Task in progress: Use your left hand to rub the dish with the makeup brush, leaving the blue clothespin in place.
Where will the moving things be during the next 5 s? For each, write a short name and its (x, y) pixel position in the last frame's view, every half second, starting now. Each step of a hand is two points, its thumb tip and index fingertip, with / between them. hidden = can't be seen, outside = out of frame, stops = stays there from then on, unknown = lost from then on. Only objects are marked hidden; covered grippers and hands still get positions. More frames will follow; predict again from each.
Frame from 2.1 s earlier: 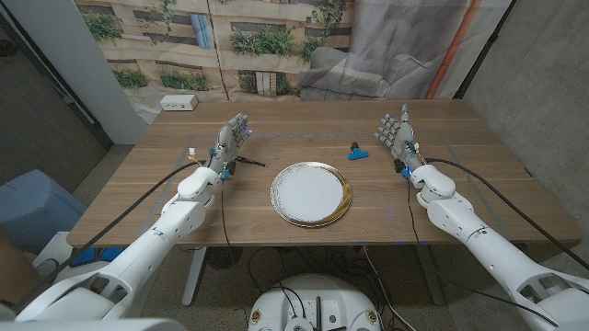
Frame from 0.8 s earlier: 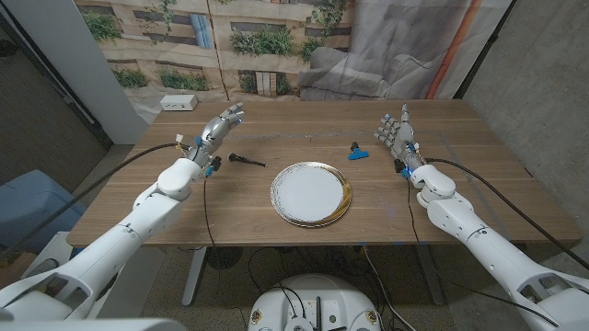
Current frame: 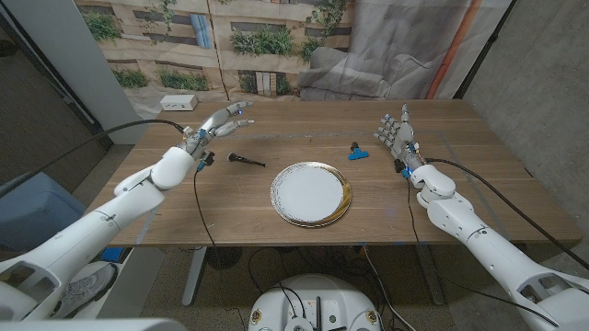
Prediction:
left robot hand: (254, 121)/(252, 103) (260, 135)/(260, 114) (258, 144)/(264, 124) (256, 153)/(267, 134) (253, 160)/(266, 139) (252, 164)/(263, 143) (253, 166)/(262, 149) (253, 168)/(261, 154) (255, 169)/(262, 157) stops

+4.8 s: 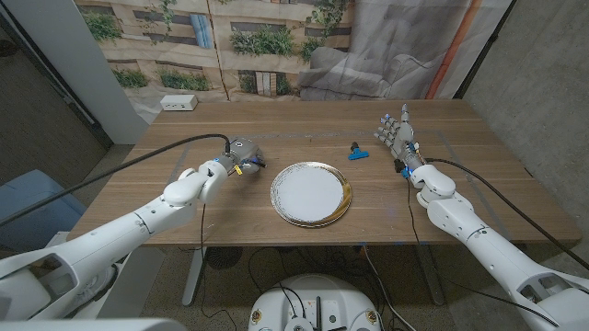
black makeup brush: (246, 161) (246, 161) (246, 161) (246, 161) (245, 161) (246, 159) (247, 154) (251, 148) (259, 146) (268, 147) (275, 152)
left robot hand: (257, 169)/(262, 161) (258, 168)/(263, 162) (259, 166)/(264, 163) (259, 166)/(264, 163) (258, 166)/(263, 163) (258, 164)/(264, 162) (260, 158)/(266, 156) (264, 151)/(270, 149) (271, 146)/(278, 143) (279, 144)/(285, 140) (286, 146)/(291, 140)

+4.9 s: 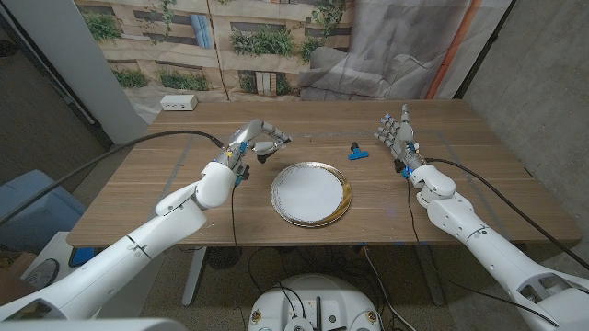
black makeup brush: (273, 151) (281, 155) (289, 158) (296, 163) (304, 171) (311, 173) (315, 177) (317, 181) (316, 183) (315, 182) (313, 179)
left robot hand: (284, 146)/(290, 140) (290, 147)/(295, 141) (297, 149)/(300, 142) (303, 151)/(306, 143) (310, 158)/(312, 151) (317, 160)/(318, 153) (320, 164)/(321, 157) (323, 168)/(324, 161) (323, 170)/(324, 163) (322, 169)/(323, 162) (319, 166)/(321, 159)

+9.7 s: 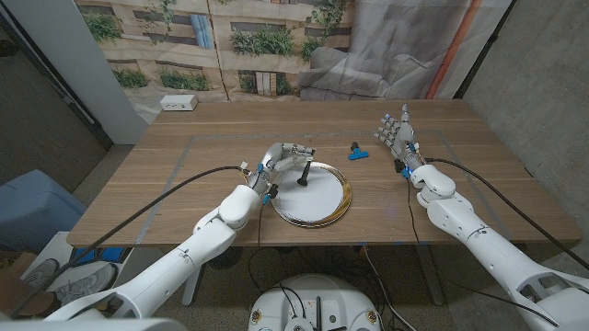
black makeup brush: (306, 169) (306, 170) (305, 171) (306, 174) (309, 178) (311, 181) (310, 179) (309, 177) (304, 167) (300, 161) (293, 157)
left robot hand: (312, 158)/(314, 152) (312, 159)/(313, 153) (311, 161)/(313, 154) (312, 164)/(315, 157) (317, 168)/(319, 161) (318, 170)/(321, 163) (318, 168)/(320, 161) (317, 165)/(319, 157) (311, 156)/(313, 150) (306, 151)/(309, 143) (301, 147)/(304, 140)

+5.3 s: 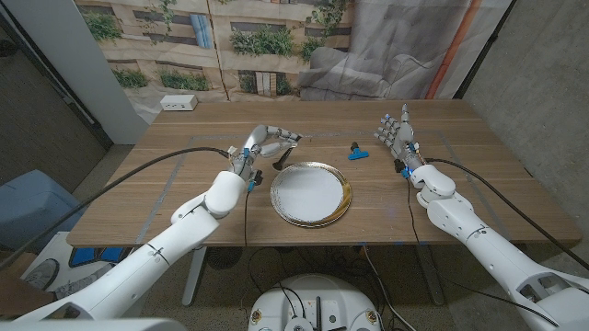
black makeup brush: (287, 154) (280, 152) (272, 149) (265, 147) (259, 147) (253, 147) (248, 149) (245, 152) (243, 154) (242, 157) (243, 161)
left robot hand: (296, 145)/(300, 138) (290, 144)/(294, 138) (283, 143)/(288, 138) (277, 143)/(282, 139) (271, 146)/(278, 142) (265, 149)/(273, 146) (261, 153)/(268, 150) (258, 156)/(265, 154) (256, 159)/(262, 156) (256, 162)/(261, 160) (257, 166)/(261, 165)

